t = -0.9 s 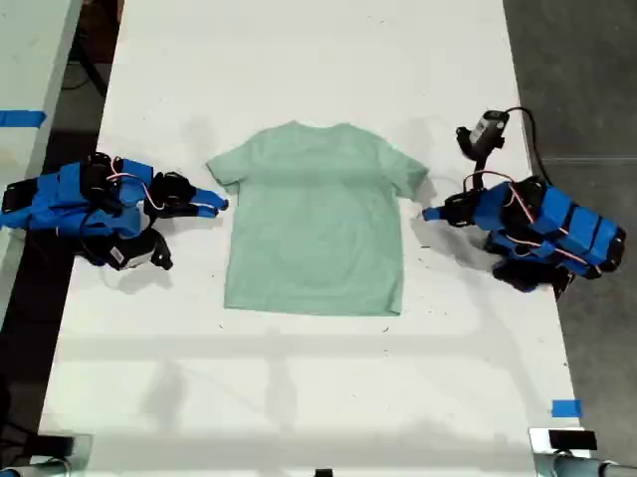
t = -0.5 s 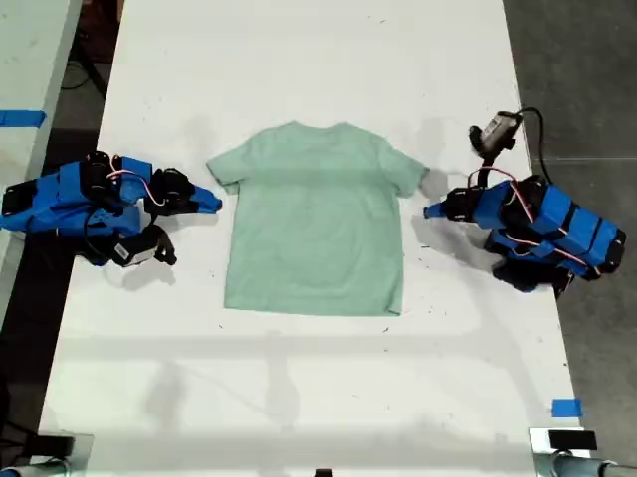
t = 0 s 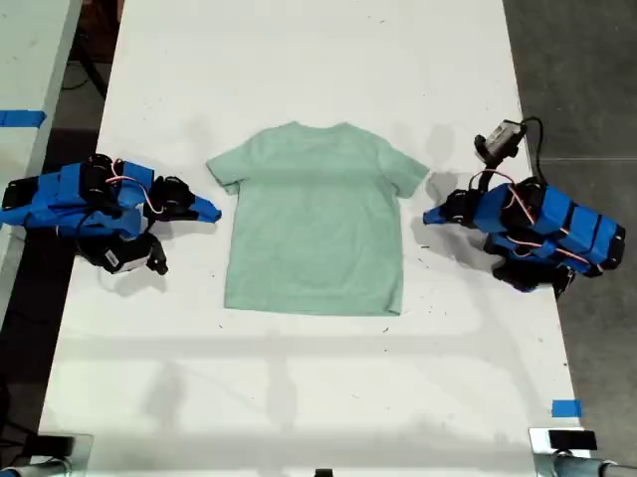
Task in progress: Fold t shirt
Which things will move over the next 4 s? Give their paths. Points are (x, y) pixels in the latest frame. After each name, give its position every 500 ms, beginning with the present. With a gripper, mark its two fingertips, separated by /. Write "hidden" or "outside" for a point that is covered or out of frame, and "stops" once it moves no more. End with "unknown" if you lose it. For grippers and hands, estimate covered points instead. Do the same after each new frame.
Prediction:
mint green t-shirt: (316, 216) (316, 216) (316, 216) (324, 212) (334, 208) (329, 211) stops
robot's right gripper: (432, 221)/(431, 220) (449, 186)/(447, 186) (447, 157)/(425, 161) (430, 160)/(430, 160) (405, 145)/(405, 145) (363, 165)/(346, 169) (429, 183)/(425, 183) (432, 220)/(431, 220) (432, 221)/(431, 221)

